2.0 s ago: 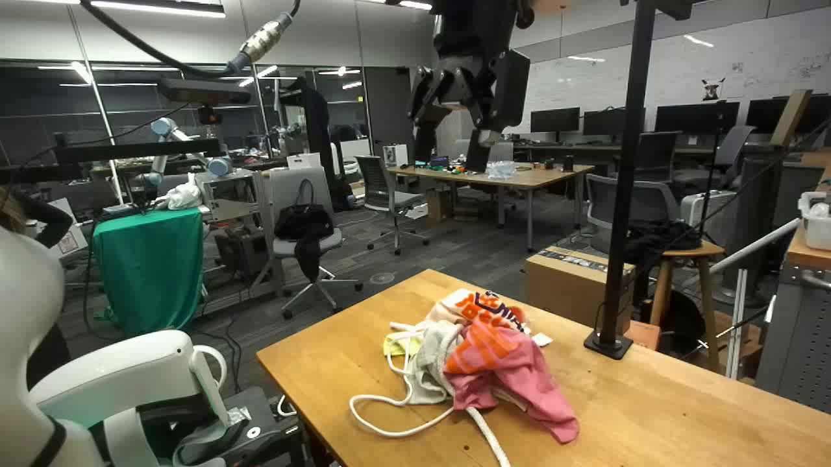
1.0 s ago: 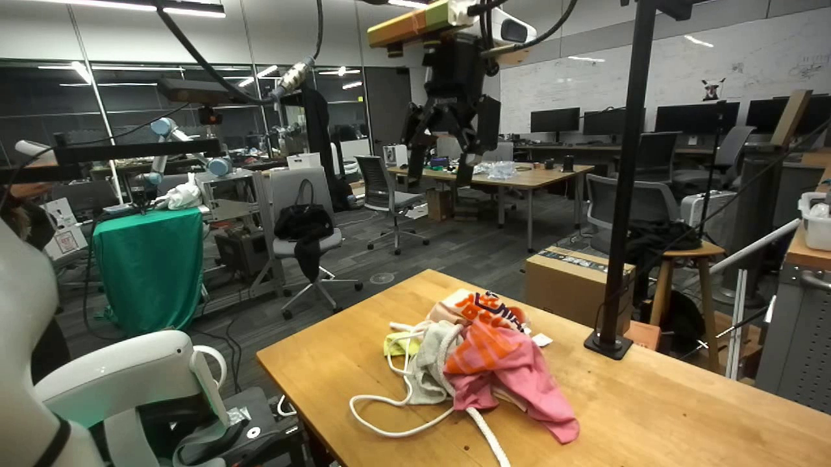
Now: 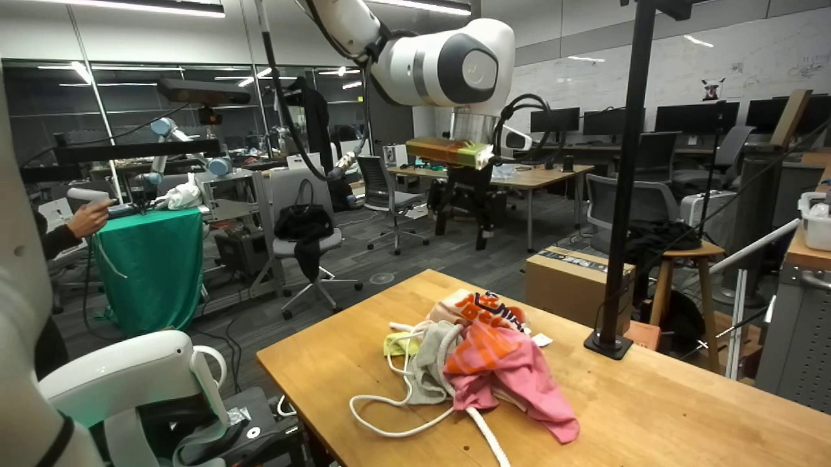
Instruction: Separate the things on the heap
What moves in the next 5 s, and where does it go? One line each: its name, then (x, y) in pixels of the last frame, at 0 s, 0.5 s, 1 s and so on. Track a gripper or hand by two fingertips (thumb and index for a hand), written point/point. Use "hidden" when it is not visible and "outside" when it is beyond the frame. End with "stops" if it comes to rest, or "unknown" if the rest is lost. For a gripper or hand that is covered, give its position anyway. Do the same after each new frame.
peach printed shirt: (480, 314) (480, 314) (480, 314) (480, 315) (480, 317) (481, 317) (490, 310) (525, 290) (607, 268) (689, 254) (741, 258)
pink and orange cloth: (508, 374) (508, 374) (508, 374) (508, 374) (508, 374) (508, 374) (508, 372) (510, 367) (523, 367) (527, 384) (527, 384)
human hand on the left: (101, 201)/(116, 201) (112, 214)/(126, 214) (123, 227)/(136, 226) (127, 234)/(139, 233) (126, 236)/(138, 237) (117, 229)/(130, 228) (99, 213)/(110, 213) outside outside outside outside
gripper: (481, 250)/(443, 237) (462, 269)/(424, 258) (466, 280)/(430, 272) (482, 304)/(445, 298) (487, 320)/(452, 317) (477, 321)/(464, 320) (488, 304)/(483, 304) (537, 250)/(532, 251) (595, 197)/(589, 197) (670, 156)/(663, 157) (731, 148)/(724, 148)

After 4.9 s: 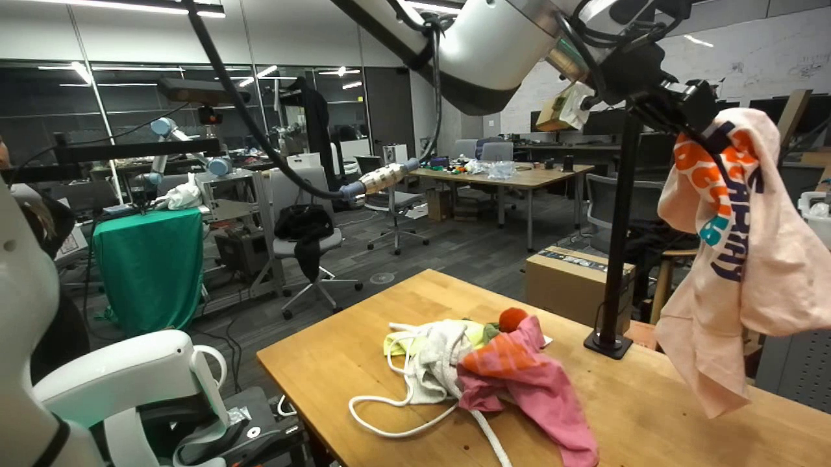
peach printed shirt: (738, 256) (762, 277) (805, 322) (804, 398) (787, 437) stops
human hand on the left: outside outside outside outside outside outside outside (100, 203)/(120, 206) (122, 214)/(140, 215) (124, 241)/(142, 243) (111, 262)/(130, 265)
human hand on the right: outside outside outside outside outside outside outside (117, 296)/(113, 307) (140, 288)/(136, 299) stops
gripper: (724, 147)/(718, 147) (760, 169)/(753, 169) outside outside (749, 206)/(713, 202) (581, 228)/(557, 223) (493, 262)/(467, 257) (460, 278)/(428, 273) (439, 279)/(409, 271) (475, 286)/(445, 276) (513, 313)/(482, 298)

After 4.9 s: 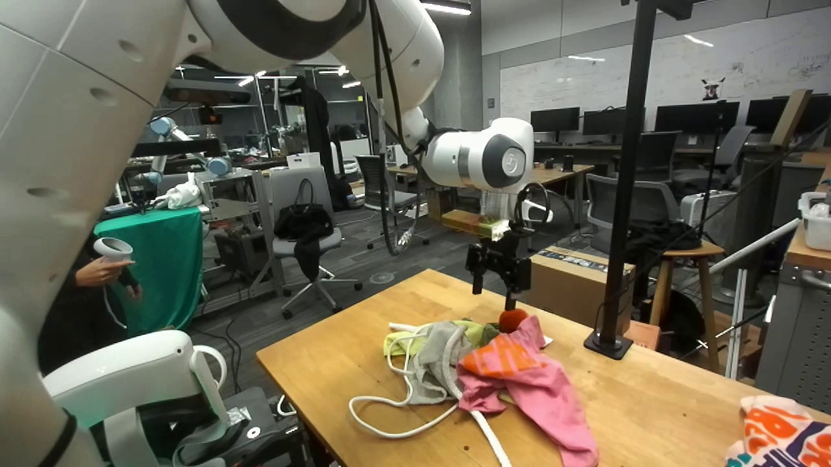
pink and orange cloth: (527, 384) (527, 385) (527, 385) (527, 387) (529, 391) (531, 396) (511, 360) (489, 321) (460, 284) (435, 267) (423, 263)
human hand on the left: (112, 261)/(131, 263) (105, 270)/(123, 272) (98, 279)/(115, 282) (95, 283)/(112, 287) (93, 282)/(112, 286) (95, 277)/(112, 281) (125, 245)/(141, 249) (157, 213)/(171, 217) (187, 190)/(201, 193) (212, 185)/(225, 189) (219, 185)/(229, 190)
human hand on the right: (140, 291)/(136, 301) (141, 291)/(138, 301) (143, 292)/(139, 301) (143, 291)/(139, 300) (144, 292)/(140, 301) (145, 293)/(142, 302) (155, 290)/(152, 300) (166, 287)/(162, 297) stops
gripper: (510, 310)/(479, 295) (525, 335)/(494, 316) (532, 352)/(501, 331) (531, 364)/(500, 341) (523, 375)/(506, 361) (519, 374)/(517, 372) (517, 353)/(515, 352) (502, 300)/(501, 300) (466, 251)/(464, 251) (440, 239)/(439, 239) (426, 240)/(425, 240)

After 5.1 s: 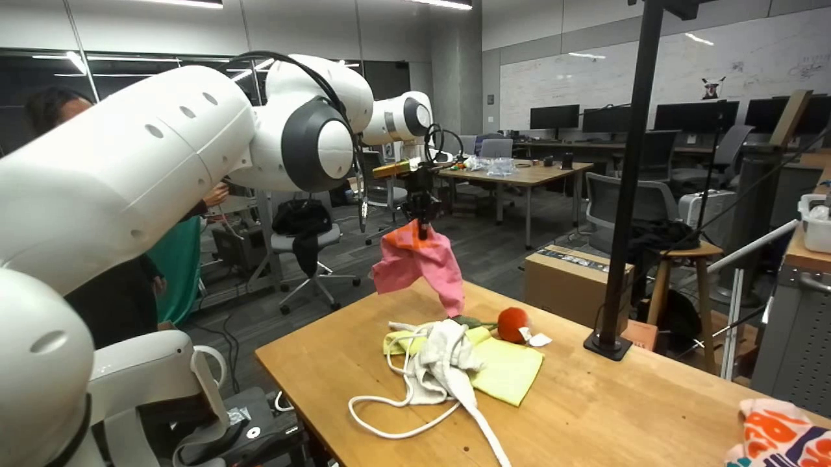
pink and orange cloth: (421, 262) (415, 254) (425, 252) (421, 262) (421, 282) stops
human hand on the left: (219, 185)/(229, 191) (216, 202)/(223, 208) outside outside outside outside outside outside outside outside outside
human hand on the right: (165, 283)/(161, 293) (165, 281)/(161, 292) (166, 280)/(162, 291) (169, 279)/(165, 289) (173, 279)/(169, 289) (177, 280)/(172, 291) (182, 282)/(178, 293) (177, 288)/(173, 298) (169, 294)/(165, 304) (162, 301)/(156, 311) (154, 302)/(149, 312)
gripper: (424, 238)/(423, 238) (422, 230)/(420, 230) (429, 236)/(428, 235) (426, 244)/(425, 243) (426, 254)/(416, 247) (438, 246)/(419, 237) (456, 248)/(437, 238) (456, 252)/(439, 239) (448, 261)/(433, 246) (463, 280)/(444, 261) (470, 310)/(443, 286)

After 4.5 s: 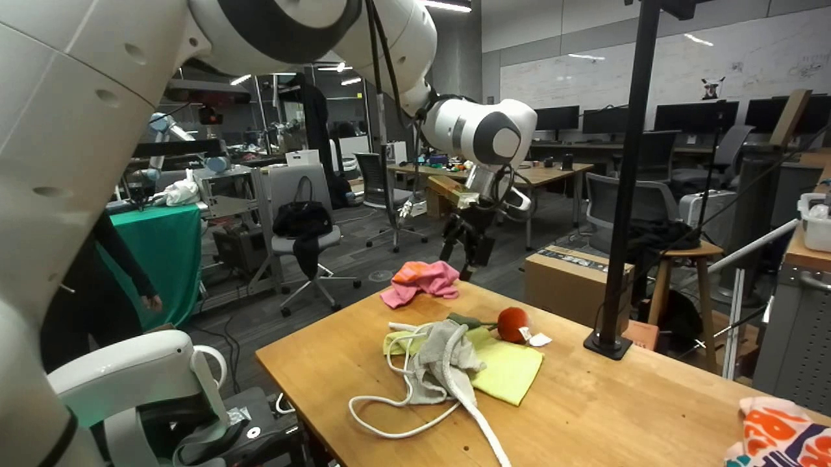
human hand on the left: outside outside outside (74, 243)/(92, 242) (76, 250)/(93, 248) (78, 256)/(95, 254) (73, 254)/(87, 251) (69, 250)/(79, 248) outside (69, 253)/(78, 252) (73, 253)/(85, 252)
human hand on the right: (161, 301)/(156, 311) (154, 302)/(148, 312) (146, 303)/(141, 312) stops
gripper: (464, 281)/(445, 263) (469, 312)/(442, 288) (470, 327)/(438, 304) (478, 336)/(442, 315) (484, 347)/(447, 327) (492, 354)/(453, 335) (490, 359)/(462, 345) (490, 357)/(485, 354) (539, 367)/(535, 365) (534, 371)/(531, 369) (504, 375)/(481, 361)

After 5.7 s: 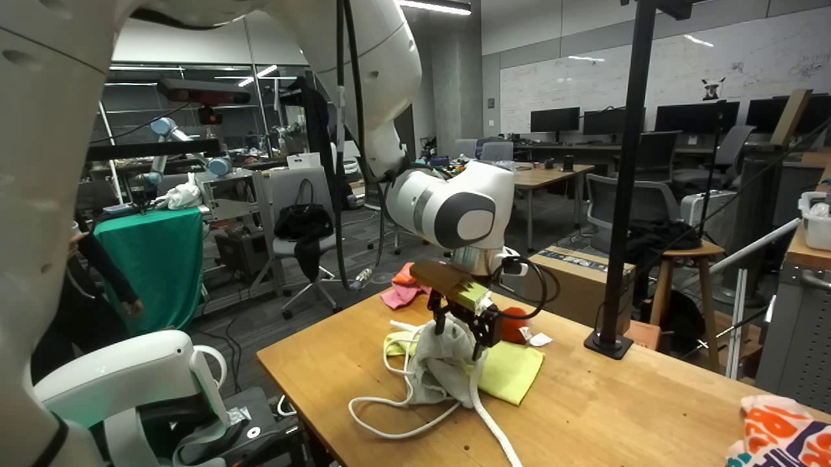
light grey towel: (444, 362) (445, 363) (445, 365) (448, 366) (450, 367) (454, 368) (488, 362) (535, 355) (594, 372) (661, 407) (714, 431)
human hand on the left: (74, 235)/(87, 233) (82, 238)/(98, 236) (90, 241)/(109, 239) outside outside outside outside outside outside outside outside
gripper: (476, 358)/(440, 335) (453, 349)/(417, 326) (448, 349)/(413, 327) (450, 350)/(416, 330) (442, 354)/(428, 345) (468, 353)/(465, 351) (505, 337)/(502, 335) (546, 324)/(542, 322) (589, 341)/(586, 338) (630, 376)/(627, 373) (687, 438)/(684, 434)

